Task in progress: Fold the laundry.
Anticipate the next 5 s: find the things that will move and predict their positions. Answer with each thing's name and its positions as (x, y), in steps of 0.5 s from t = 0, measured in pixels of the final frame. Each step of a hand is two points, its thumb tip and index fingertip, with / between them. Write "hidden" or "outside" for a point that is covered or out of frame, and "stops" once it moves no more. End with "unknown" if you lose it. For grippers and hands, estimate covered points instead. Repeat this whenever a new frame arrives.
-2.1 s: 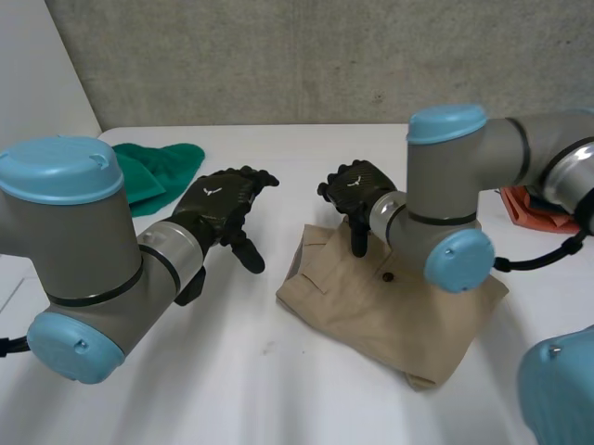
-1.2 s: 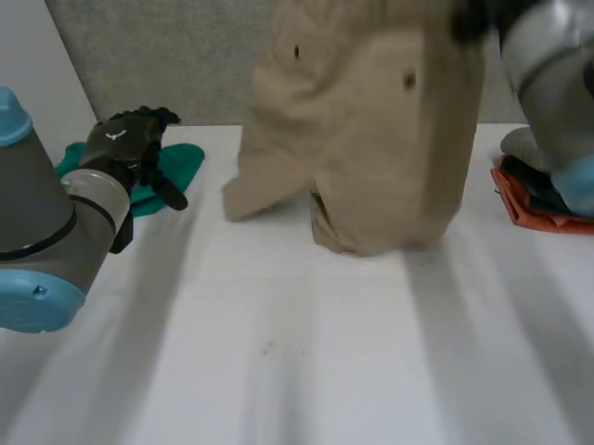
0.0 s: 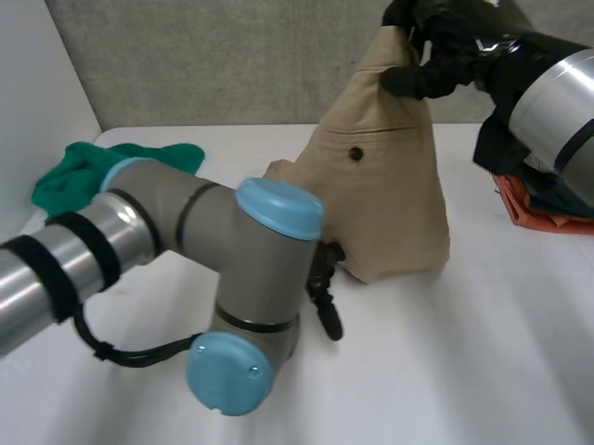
khaki shorts: (371, 176) (348, 165) (347, 167) (309, 230) (317, 246) (315, 237) (304, 217) (313, 189) (320, 163) (317, 225) (314, 234)
left black robot hand: (335, 335)/(342, 257) (381, 278)/(358, 225) (288, 206)/(278, 159) (226, 213)/(242, 170) (194, 299)/(218, 213) (207, 273)/(227, 216) (219, 172)/(229, 146) (215, 153)/(221, 131) outside (215, 155)/(220, 120) (208, 210)/(228, 127)
right black robot hand: (385, 81)/(390, 26) (333, 75)/(343, 13) (401, 50)/(418, 0) (423, 210)/(413, 167) (449, 259)/(400, 183) (427, 253)/(393, 201) (417, 265)/(380, 192) (433, 169)/(423, 142) outside (400, 138)/(388, 75) (429, 215)/(397, 145)

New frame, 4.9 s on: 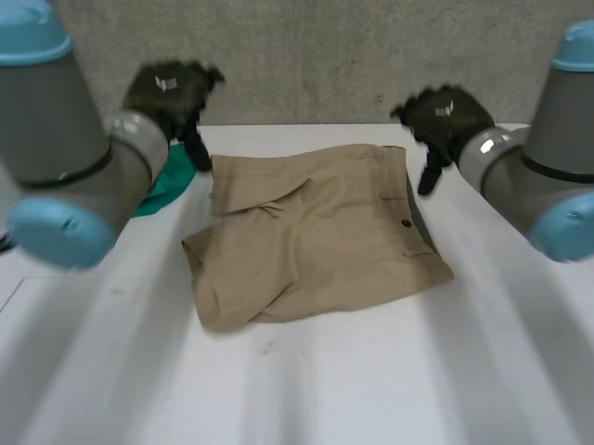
khaki shorts: (314, 234) (314, 234) (310, 230) (314, 206) (317, 190) (316, 201) (310, 235) (306, 266) (300, 267) (297, 265) (298, 255)
left black robot hand: (204, 167)/(221, 79) (224, 384)/(254, 320) (229, 311)/(248, 281) (212, 203)/(229, 178) (200, 136)/(215, 116) (208, 233)/(221, 211) (182, 306)/(203, 279) (171, 314)/(196, 284) (187, 284)/(204, 261) (180, 284)/(195, 262) (178, 273)/(192, 253)
right black robot hand: (424, 190)/(394, 114) (447, 312)/(412, 267) (425, 274)/(402, 240) (441, 199)/(419, 170) (448, 154)/(428, 127) (424, 227)/(403, 198) (419, 280)/(394, 249) (424, 277)/(392, 226) (431, 273)/(397, 197) (436, 321)/(398, 255) (435, 333)/(397, 277)

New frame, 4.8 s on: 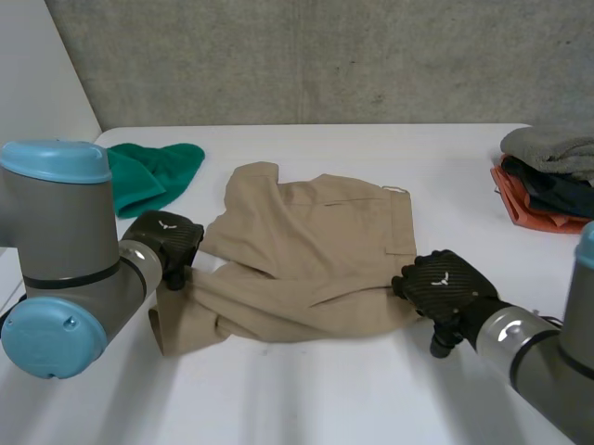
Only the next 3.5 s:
khaki shorts: (295, 264) (301, 242) (307, 220) (316, 210) (336, 231) (312, 97) (300, 145) (303, 219)
left black robot hand: (175, 284)/(190, 263) (182, 258)/(195, 237) (189, 233)/(200, 212) (185, 210)/(195, 187) (160, 181)/(175, 156) outside outside (168, 286)/(187, 263)
right black robot hand: (439, 350)/(398, 290) (429, 307)/(397, 257) (420, 264)/(395, 224) (428, 226)/(408, 195) (480, 187)/(456, 163) outside outside (426, 271)/(401, 239)

